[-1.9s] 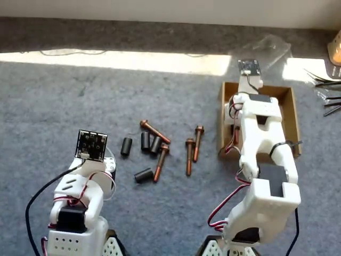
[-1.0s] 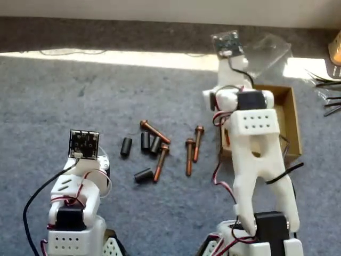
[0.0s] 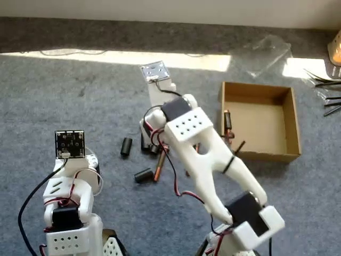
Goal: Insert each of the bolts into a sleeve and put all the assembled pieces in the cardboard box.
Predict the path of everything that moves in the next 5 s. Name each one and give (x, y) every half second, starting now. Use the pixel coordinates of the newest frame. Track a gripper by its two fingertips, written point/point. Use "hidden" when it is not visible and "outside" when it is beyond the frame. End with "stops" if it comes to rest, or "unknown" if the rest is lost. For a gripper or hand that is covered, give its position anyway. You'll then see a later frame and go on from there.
black sleeve: (145, 141) (145, 141) (145, 141) (145, 141) (145, 141) (146, 141) (147, 141) hidden hidden (205, 106) (218, 121)
right gripper: (159, 129)/(172, 126) (145, 133)/(158, 131) (140, 140)/(152, 136) (140, 141)/(152, 137) (137, 143)/(150, 139) (140, 143)/(151, 139) (142, 142)/(151, 140) (150, 128)/(159, 124) (178, 108)/(189, 104) (199, 109)/(212, 106) (212, 125)/(225, 123)

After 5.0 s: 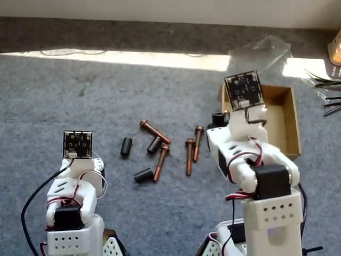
black sleeve: (218, 121) (217, 131) (216, 141) (215, 150) (219, 151) stops
left gripper: (90, 162)/(93, 162) (95, 163)/(98, 163) (100, 163)/(103, 164) (107, 161)/(110, 161) (121, 144)/(125, 145) (137, 129)/(143, 129) (151, 126)/(161, 124) (146, 128)/(158, 121) (141, 128)/(152, 119) (141, 131)/(151, 121) (143, 129)/(152, 121)
right gripper: (212, 125)/(225, 123) (210, 135)/(223, 132) (209, 144)/(222, 142) (209, 152)/(221, 150) (212, 153)/(224, 151) stops

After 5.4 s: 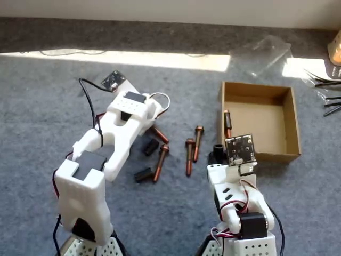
black sleeve: (218, 153) (218, 153) (218, 153) (218, 151) (215, 150) (199, 150) (184, 137) (178, 132) (178, 135) (178, 135) (178, 132)
copper bolt: (155, 130) (156, 128) (150, 125) (151, 113) (150, 105) (143, 111) hidden hidden (153, 92) (155, 91) (157, 91)
black sleeve: (151, 147) (151, 147) (140, 147) (142, 148) (143, 149) (143, 149) (143, 149) (143, 149) (143, 149) hidden hidden
left gripper: (146, 126)/(152, 121) (148, 123)/(153, 119) (147, 117)/(154, 117) (148, 105)/(155, 105) (148, 95)/(156, 97) (142, 99)/(150, 101) (139, 97)/(148, 100) (141, 92)/(151, 96) (148, 86)/(158, 90) (150, 83)/(162, 85) (148, 83)/(162, 82)
right gripper: (212, 154)/(224, 152) (212, 154)/(224, 152) (212, 154)/(224, 152) (212, 152)/(224, 150) (209, 151)/(221, 149) (193, 153)/(205, 149) (178, 138)/(191, 133) (172, 133)/(185, 128) (171, 136)/(184, 131) (171, 137)/(184, 132) (171, 134)/(184, 129)

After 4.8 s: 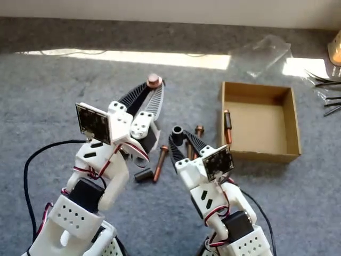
copper bolt: (156, 91) (159, 92) (167, 100) (174, 108) (174, 108) (175, 109) (176, 117) (177, 126) (177, 128) (177, 134) (183, 133)
left gripper: (149, 83)/(163, 82) (150, 84)/(163, 82) (159, 90)/(172, 90) (168, 99)/(181, 100) (168, 99)/(181, 100) (168, 99)/(182, 101) (170, 108)/(183, 110) (172, 117)/(184, 120) (172, 118)/(185, 121) (170, 113)/(198, 126) (125, 99)/(139, 104)
right gripper: (171, 137)/(184, 132) (170, 133)/(183, 128) (168, 135)/(181, 130) (169, 137)/(181, 132) (169, 136)/(181, 131) (169, 135)/(182, 130) (170, 134)/(183, 129) (171, 134)/(184, 130) (171, 134)/(184, 130) (171, 134)/(184, 130) (177, 133)/(190, 129)

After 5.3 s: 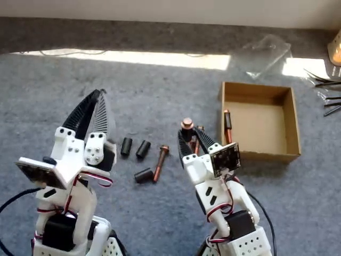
black sleeve: (187, 133) (216, 135) (232, 129) (240, 119) (246, 111) (241, 114) (236, 118) stops
copper bolt: (187, 133) (216, 135) (232, 130) (240, 121) (245, 115) (241, 119) (236, 124) stops
left gripper: (98, 90)/(104, 91) (100, 107)/(104, 107) (99, 114)/(102, 114) (95, 116)/(98, 116) (92, 117)/(95, 117) (92, 117)/(95, 117) (92, 117)/(95, 117) (88, 118)/(91, 118) (82, 119)/(85, 119) (76, 121)/(80, 121) (69, 122)/(72, 122)
right gripper: (181, 132)/(193, 129) (209, 135)/(222, 133) (226, 129)/(238, 129) (235, 119)/(246, 119) (242, 110)/(252, 111) (241, 108)/(253, 109) (240, 106)/(254, 107) (220, 119)/(233, 118) (194, 136)/(207, 133) (171, 154)/(182, 147) (159, 175)/(163, 163)

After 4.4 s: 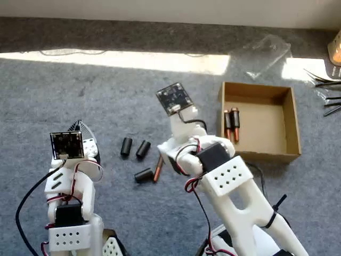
left gripper: (78, 121)/(81, 121) (71, 121)/(74, 121) (62, 123)/(65, 123) (55, 125)/(58, 125) (55, 125)/(58, 125) (53, 126)/(56, 125) (47, 127)/(51, 127) (43, 129)/(46, 129) stops
right gripper: (174, 149)/(186, 144) (161, 171)/(167, 160) (152, 178)/(152, 165) (144, 181)/(142, 168) (144, 182)/(141, 168) (145, 181)/(142, 169) (145, 180)/(142, 170) (144, 174)/(143, 164) (143, 158)/(145, 149) (151, 140)/(156, 132) (173, 118)/(181, 113)

